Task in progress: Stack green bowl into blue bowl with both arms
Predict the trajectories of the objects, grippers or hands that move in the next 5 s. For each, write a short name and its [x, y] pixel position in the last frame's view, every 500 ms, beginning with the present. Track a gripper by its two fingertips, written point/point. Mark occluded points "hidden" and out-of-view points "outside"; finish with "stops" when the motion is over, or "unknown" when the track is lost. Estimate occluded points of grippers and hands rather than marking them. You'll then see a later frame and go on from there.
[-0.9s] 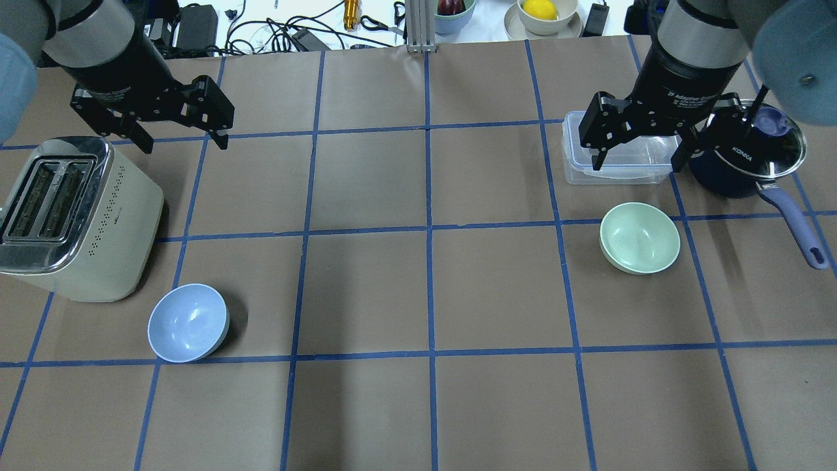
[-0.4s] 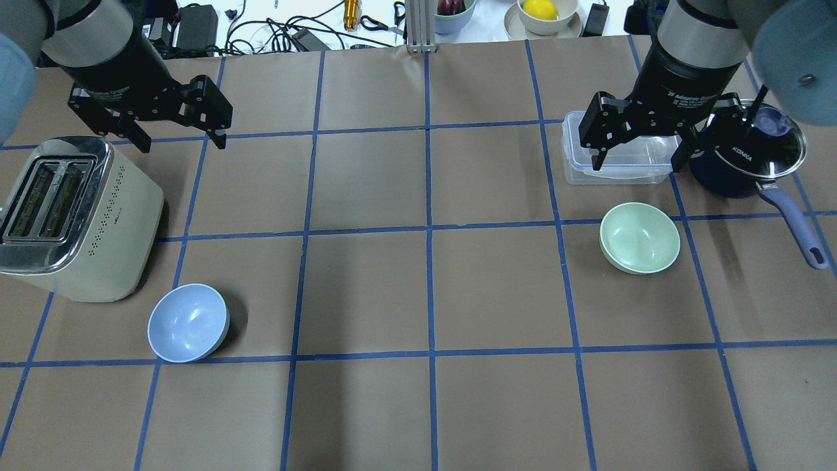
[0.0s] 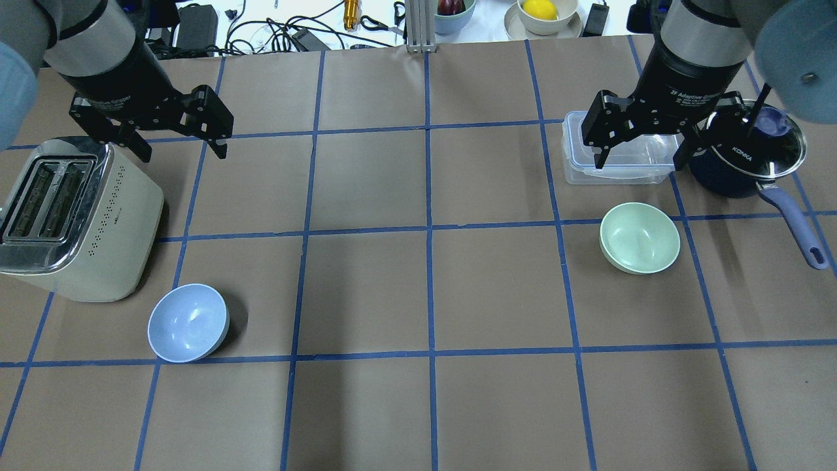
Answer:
blue bowl: [188, 323] [188, 323] [188, 323] [188, 323] [188, 323] [196, 305] [260, 282] [342, 258] [413, 239] [421, 231] [422, 229]
green bowl: [640, 238] [640, 238] [640, 238] [640, 238] [640, 238] [646, 232] [660, 212] [676, 189] [675, 184] [670, 182] [653, 171]
robot's left gripper: [152, 156]/[221, 153] [158, 201]/[225, 197] [170, 271]/[226, 263] [200, 323]/[249, 315] [217, 327]/[240, 325] [229, 309]/[232, 309] [302, 265]/[305, 265] [411, 243]/[413, 243] [445, 240]/[447, 240] [452, 230]/[454, 230] [429, 212]/[457, 212]
robot's right gripper: [601, 163]/[674, 166] [663, 167]/[728, 179] [678, 202]/[732, 212] [662, 226]/[709, 236] [655, 247]/[688, 254] [671, 246]/[675, 247] [694, 217]/[697, 218] [706, 198]/[709, 199] [702, 198]/[705, 198] [699, 196]/[702, 196] [684, 185]/[687, 185]

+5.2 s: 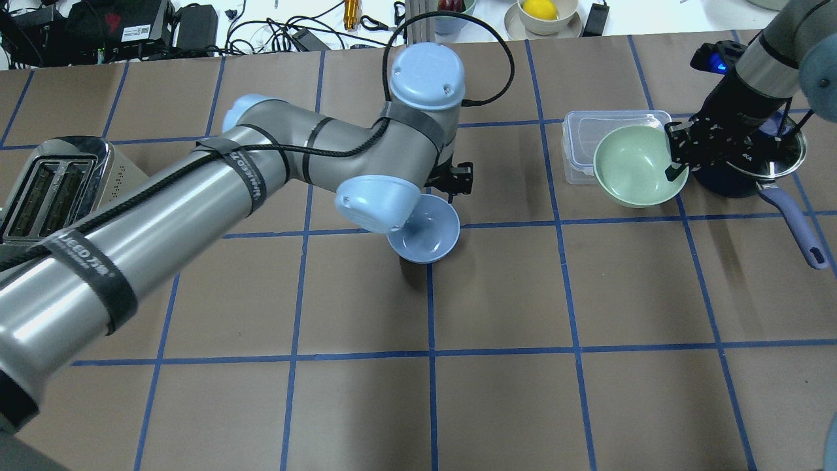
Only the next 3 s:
green bowl: [641, 165] [557, 166] [458, 193] [440, 206] [424, 219] stops
robot's left gripper: [401, 197]/[446, 198] [276, 162]/[332, 164] [189, 159]/[254, 160] [180, 143]/[247, 143] [172, 145]/[239, 147] [176, 149]/[242, 152] [180, 156]/[246, 159]
robot's right gripper: [669, 178]/[672, 179] [595, 177]/[598, 178] [494, 203]/[498, 204] [455, 219]/[458, 219] [449, 231]/[452, 231] [446, 219]/[471, 223] [487, 168]/[541, 178]

